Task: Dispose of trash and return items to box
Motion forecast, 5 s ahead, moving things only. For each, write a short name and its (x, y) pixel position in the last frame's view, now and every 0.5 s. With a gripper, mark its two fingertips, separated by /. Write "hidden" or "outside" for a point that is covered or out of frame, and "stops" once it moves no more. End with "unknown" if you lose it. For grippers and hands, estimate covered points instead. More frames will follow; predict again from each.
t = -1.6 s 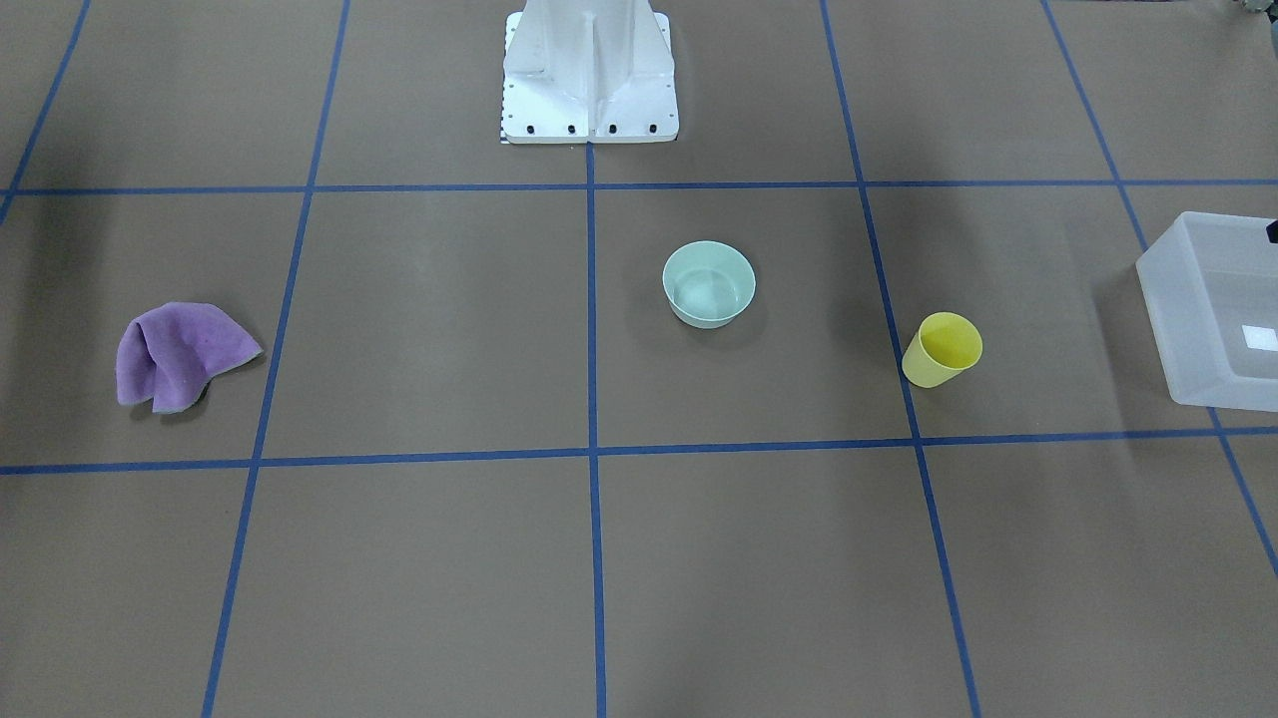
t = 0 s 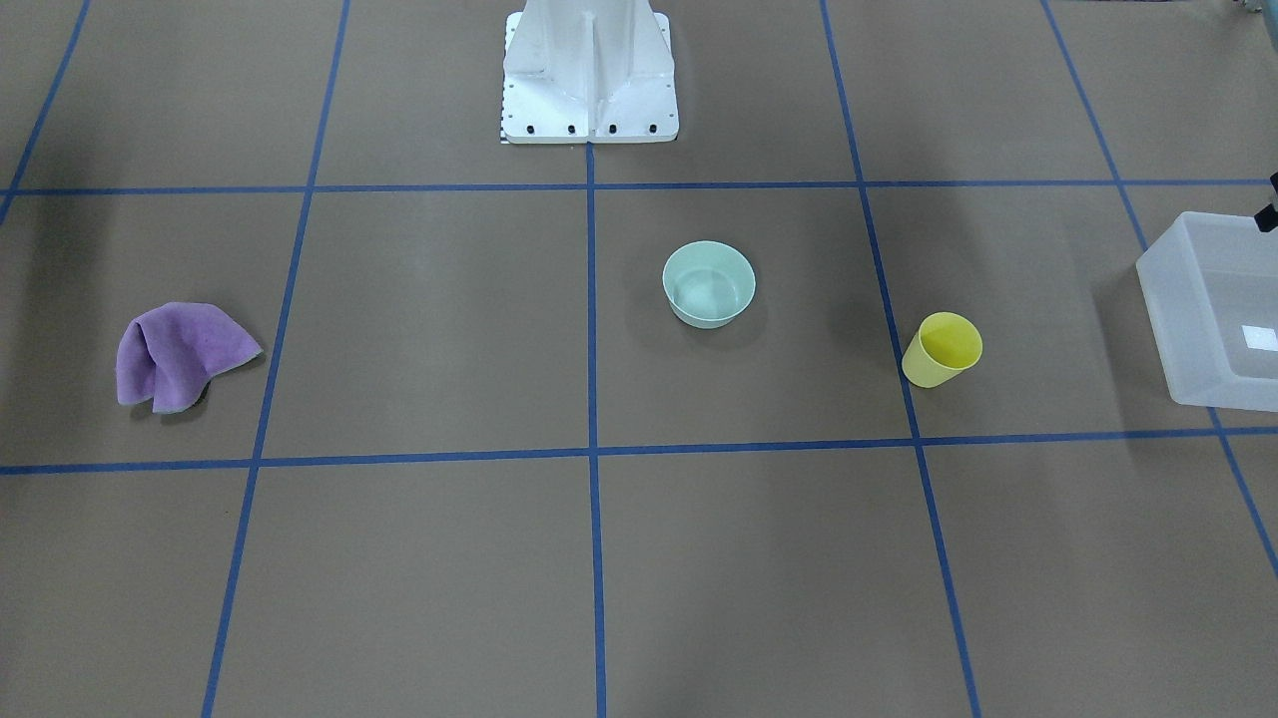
yellow cup: (943, 349) (943, 349) (943, 349) (943, 349) (942, 349) (937, 351) (1033, 345) (1143, 341) (1256, 338) (1274, 341) (1270, 343)
robot's left gripper: outside/(1225, 229) (1156, 290)/(1077, 281) (1062, 337)/(988, 335) (1023, 353)/(954, 353) (1003, 364)/(943, 364) (963, 360)/(952, 360) (1033, 352)/(1031, 352) (1268, 346)/(1266, 346) outside outside outside

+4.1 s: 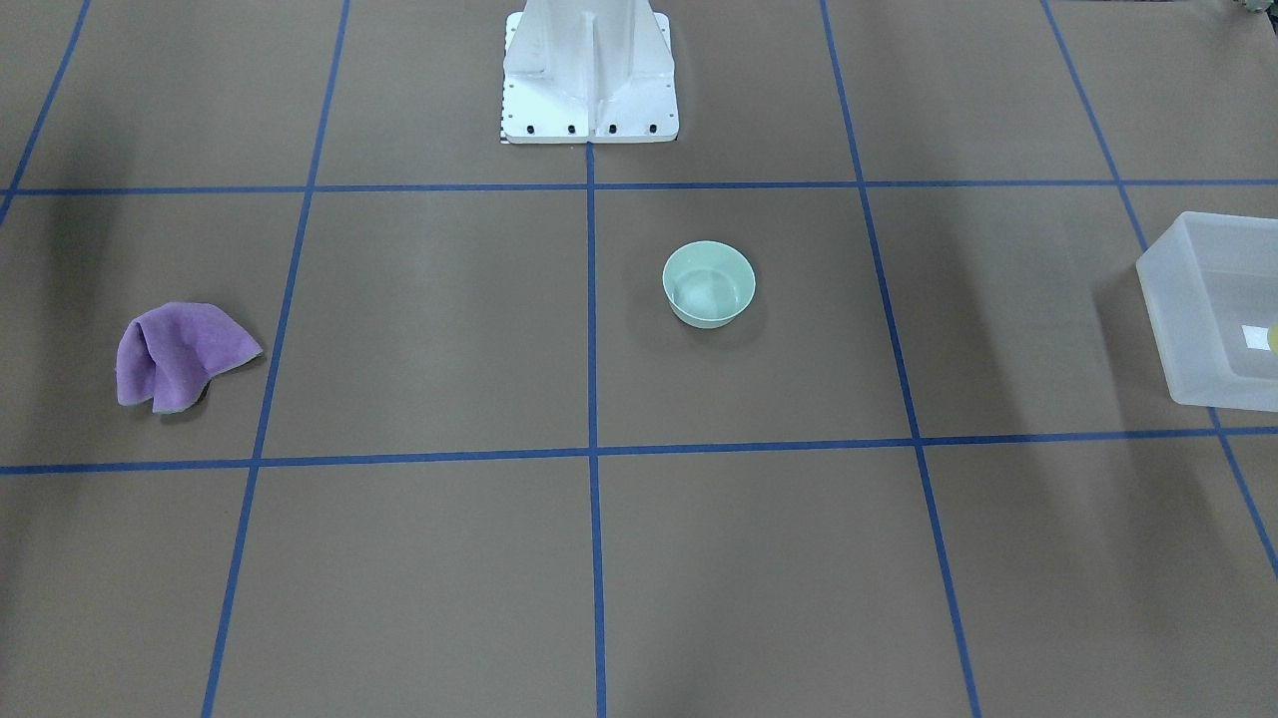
robot's left gripper: outside outside outside outside outside/(1273, 345) outside/(1251, 334) outside/(1248, 311) (1136, 283)/(1073, 281) (920, 253)/(858, 253) (809, 256)/(747, 259) (778, 273)/(719, 278)
robot's right gripper: outside outside outside outside outside outside outside outside outside (7, 319)/outside (19, 316)/outside

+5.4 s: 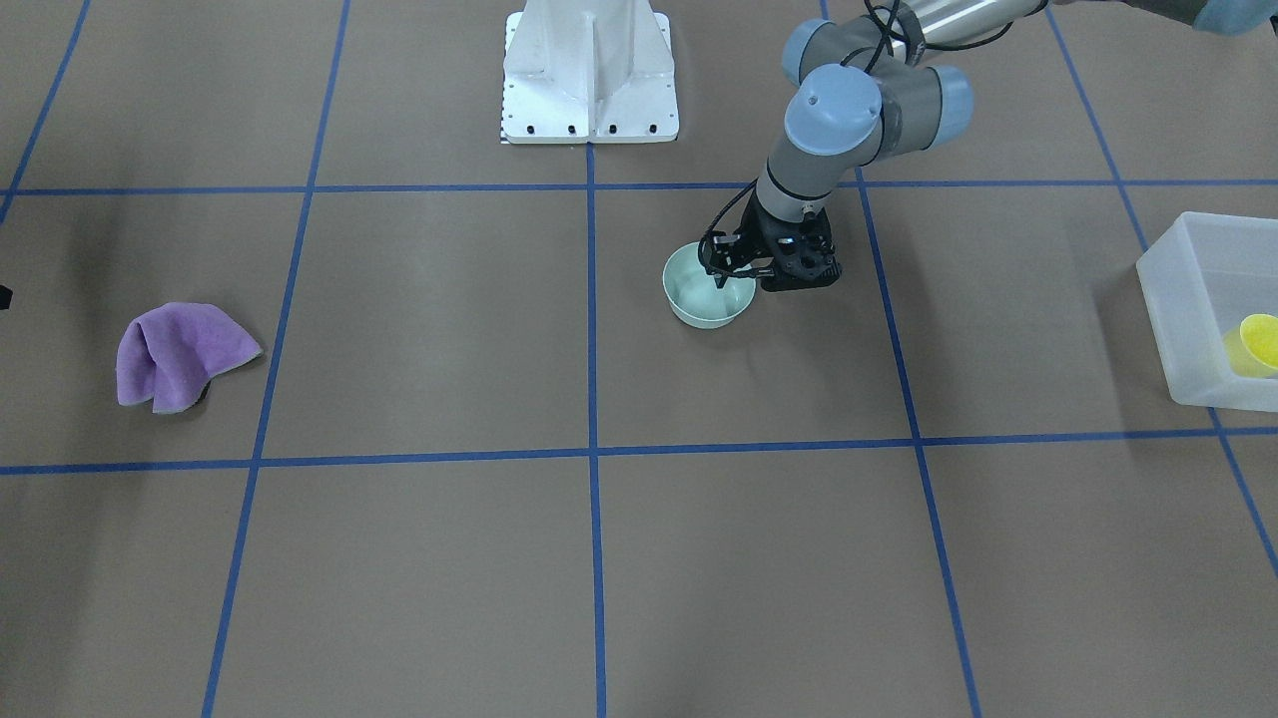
mint green bowl: (709, 283) (721, 280) (785, 274) (967, 266) (1140, 257) hidden hidden hidden hidden hidden hidden
purple cloth: (182, 353) (182, 353) (182, 353) (182, 353) (181, 353) (161, 344) (142, 336) (123, 328) (23, 277) hidden hidden
robot's left gripper: (766, 280)/(718, 285) (747, 282)/(731, 284) (808, 271)/(807, 271) (1042, 256)/(1041, 255) (1184, 263)/(1183, 263) (1258, 275)/(1257, 274) outside outside outside outside outside
robot's right gripper: (22, 316)/outside (23, 315)/outside (33, 316)/outside (121, 322)/(42, 331) (191, 331)/(116, 337) (189, 336)/(137, 339) (155, 331)/(152, 331) (94, 312)/(91, 312) outside outside outside

